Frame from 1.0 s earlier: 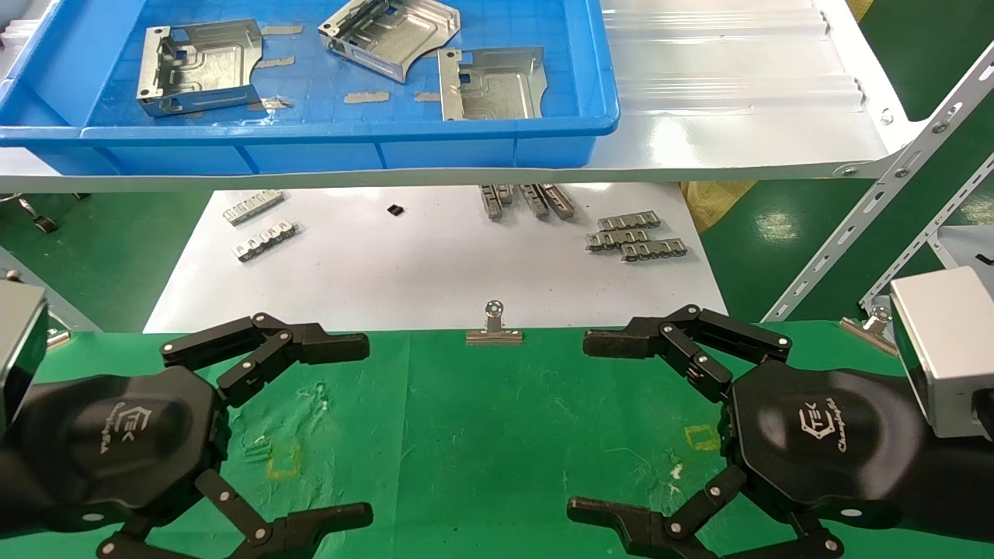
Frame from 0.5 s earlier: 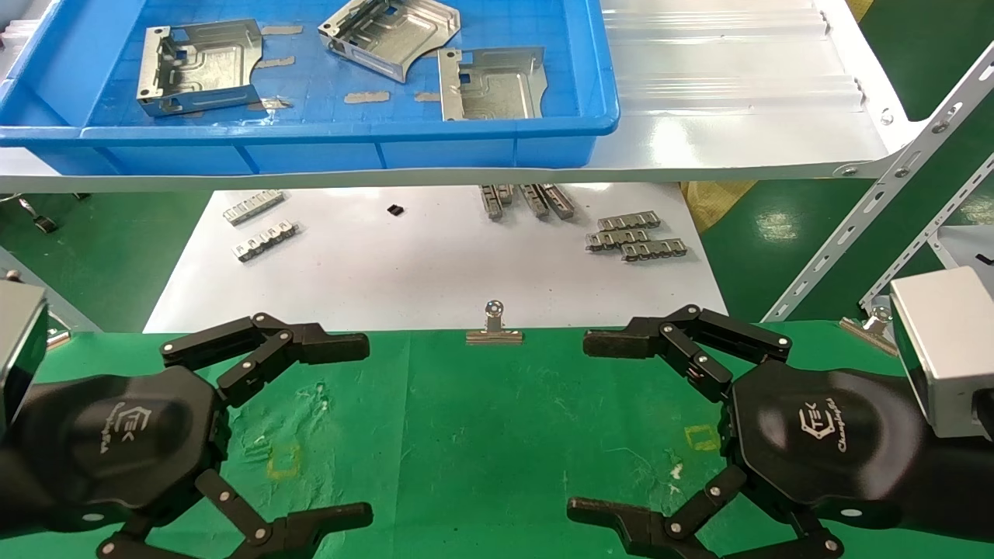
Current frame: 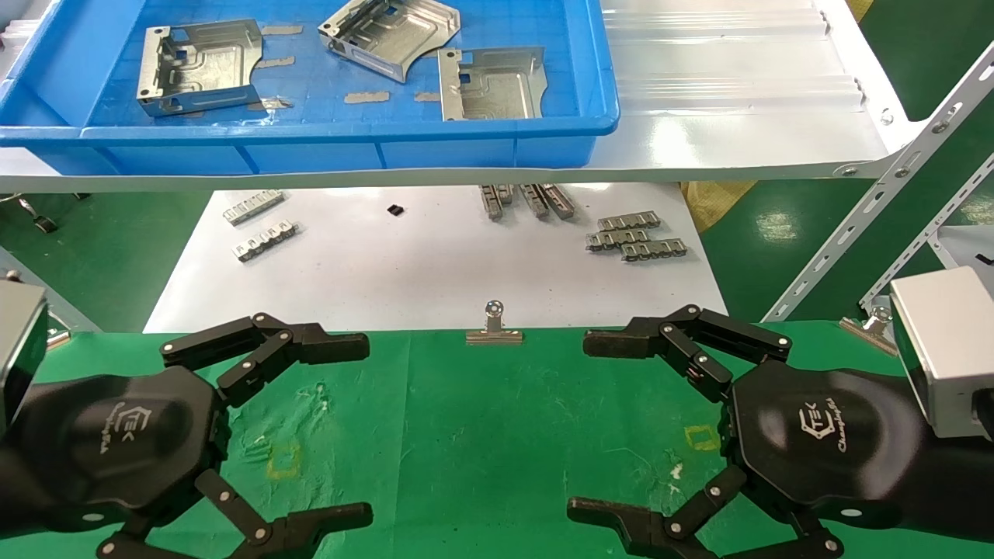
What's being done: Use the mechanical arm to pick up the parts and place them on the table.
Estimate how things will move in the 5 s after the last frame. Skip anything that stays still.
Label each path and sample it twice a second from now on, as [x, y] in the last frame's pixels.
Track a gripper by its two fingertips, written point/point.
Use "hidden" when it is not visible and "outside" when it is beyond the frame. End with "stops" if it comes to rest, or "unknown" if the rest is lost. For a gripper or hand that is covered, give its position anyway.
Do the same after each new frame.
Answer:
robot's left gripper: [351, 507]/[350, 368] [351, 507]/[350, 368] [351, 507]/[350, 368] [352, 500]/[351, 363] [378, 260]/[352, 165] [338, 12]/outside [263, 42]/[206, 4] [206, 52]/[145, 13] [193, 70]/[134, 36] [197, 65]/[154, 41] [191, 53]/[173, 43]
robot's right gripper: [576, 514]/[584, 347] [575, 513]/[583, 348] [567, 497]/[575, 357] [553, 459]/[558, 383] [549, 429]/[550, 408] stops

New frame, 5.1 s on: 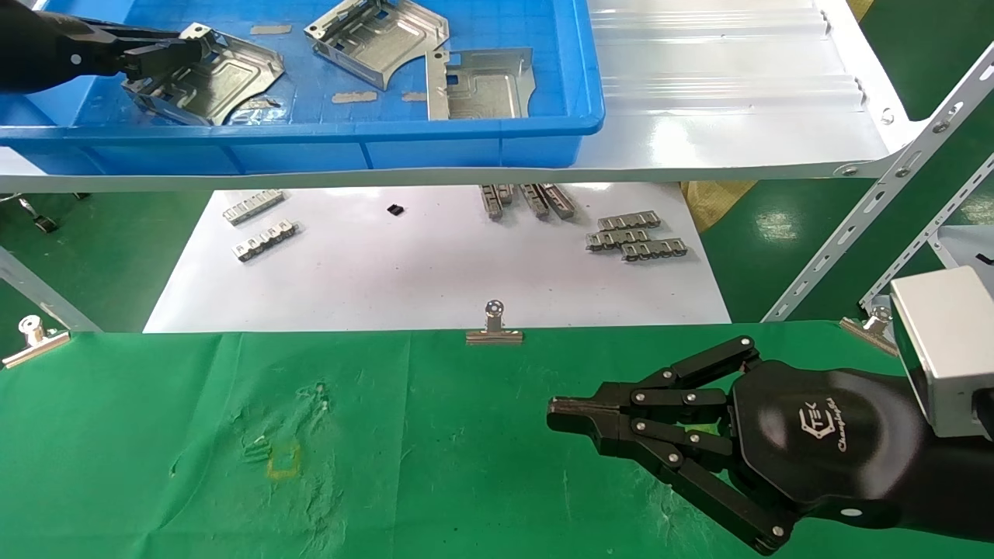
silver metal bracket: [203, 75] [217, 9] [305, 170] [271, 430] [266, 477] [276, 464] stops
robot's left gripper: [192, 46]/[177, 39] outside [317, 108]/[313, 95] [303, 384]/[305, 371] [296, 434]/[298, 423] [301, 424]/[303, 410] [320, 419]/[322, 384] [324, 431]/[325, 366] [347, 443]/[346, 359] [365, 450]/[361, 355] [366, 465]/[362, 355]
robot's right gripper: [549, 423]/[550, 414] [549, 432]/[551, 406] [554, 466]/[561, 378] [569, 501]/[577, 355] [576, 513]/[583, 347] stops

